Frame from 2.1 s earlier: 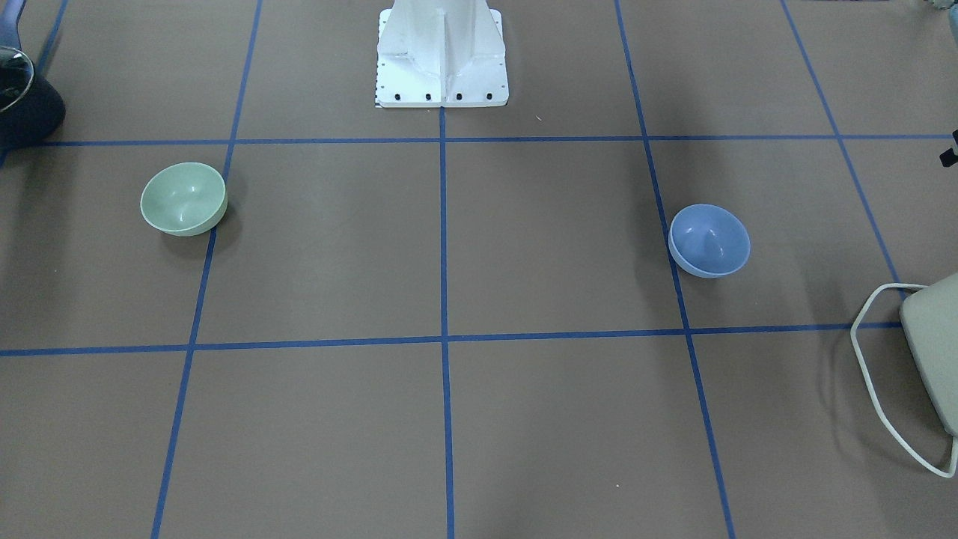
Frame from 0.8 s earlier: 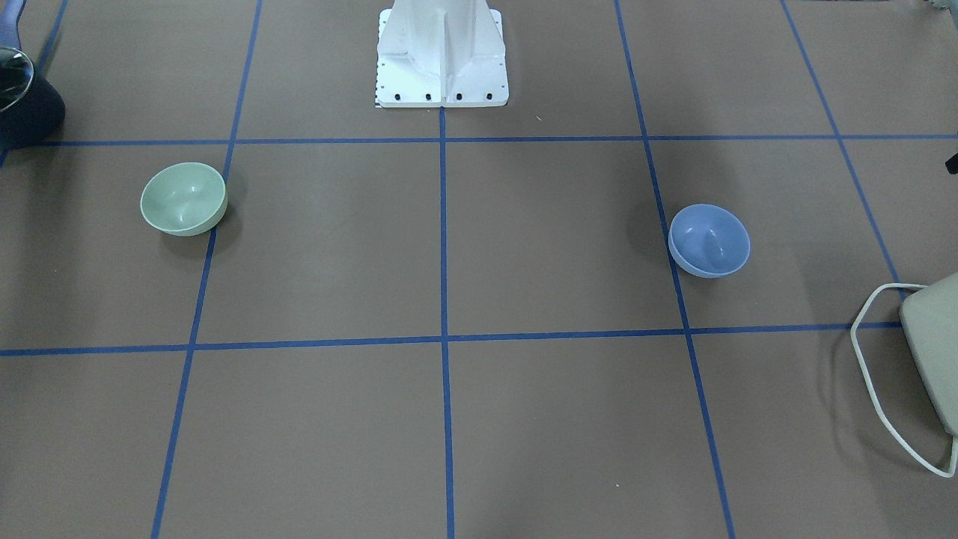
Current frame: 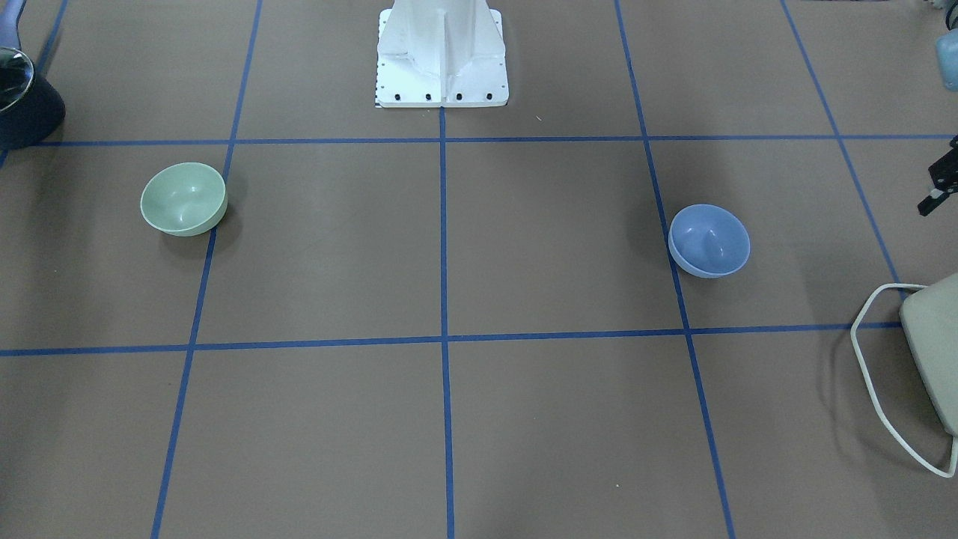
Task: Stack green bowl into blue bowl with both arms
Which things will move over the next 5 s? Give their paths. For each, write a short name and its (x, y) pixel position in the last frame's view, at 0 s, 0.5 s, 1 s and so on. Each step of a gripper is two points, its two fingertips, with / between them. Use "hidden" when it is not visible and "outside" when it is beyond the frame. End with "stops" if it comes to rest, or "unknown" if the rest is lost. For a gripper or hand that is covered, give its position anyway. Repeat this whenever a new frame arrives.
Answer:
blue bowl: (708, 241) (708, 241) (704, 241) (669, 238) (634, 235) (589, 234) (529, 234) (470, 235) (440, 235) stops
robot's left gripper: outside/(926, 214) (849, 259)/(794, 245) (772, 254)/(726, 243) (740, 251)/(733, 249) (700, 245)/(698, 245) (551, 239)/(549, 238) (483, 240)/(481, 240) (481, 241)/(479, 241) (512, 242)/(468, 234) (673, 248)/(614, 231) (912, 255)/(843, 233)
robot's right gripper: outside (19, 270)/outside (29, 270)/outside (29, 270)/outside (30, 270)/outside (30, 271)/outside (31, 272)/outside (30, 272)/outside (34, 270)/outside (82, 235)/(17, 250) (136, 192)/(77, 208)

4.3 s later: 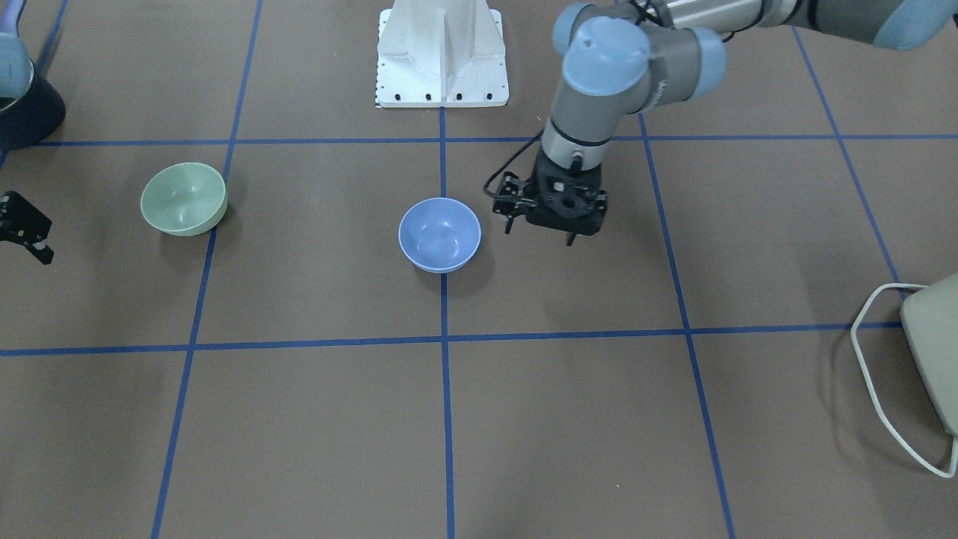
green bowl: (184, 199) (184, 199) (184, 199) (184, 199) (202, 202) (237, 208) (271, 215) (375, 209) (436, 210) (439, 220) (441, 227)
robot's left gripper: (588, 241)/(532, 228) (809, 258)/(743, 238) outside/(944, 211) outside outside outside outside outside stops
robot's right gripper: (55, 256)/outside (117, 205)/(56, 221) (152, 184)/(95, 200) (162, 186)/(109, 203) (165, 207)/(132, 218) (156, 212)/(154, 213) (219, 226)/(216, 227) (355, 210)/(352, 211) (409, 216)/(406, 216) (404, 224)/(402, 224) (405, 226)/(401, 226)

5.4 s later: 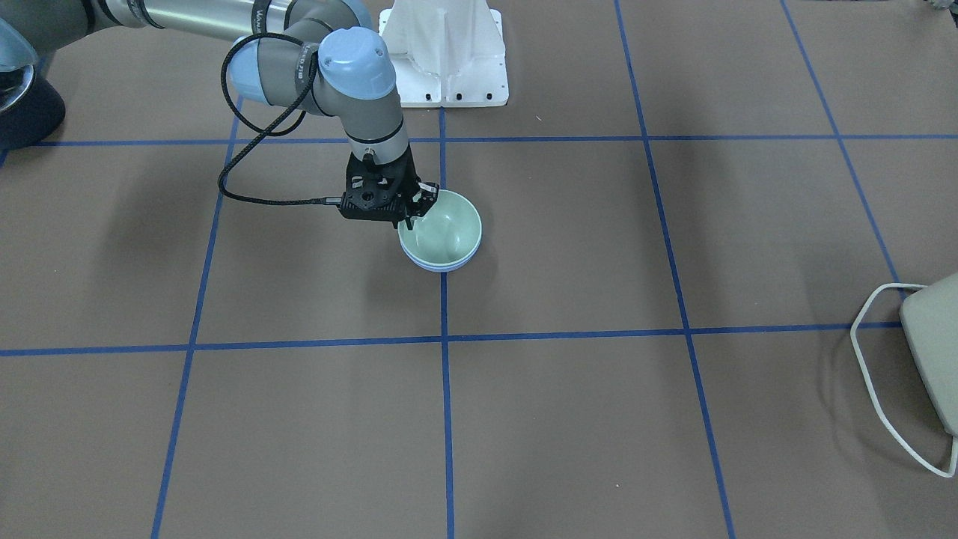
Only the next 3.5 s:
robot's right gripper: (416, 233)/(388, 231) (392, 257)/(334, 255) (204, 310)/(134, 317) outside outside outside stops

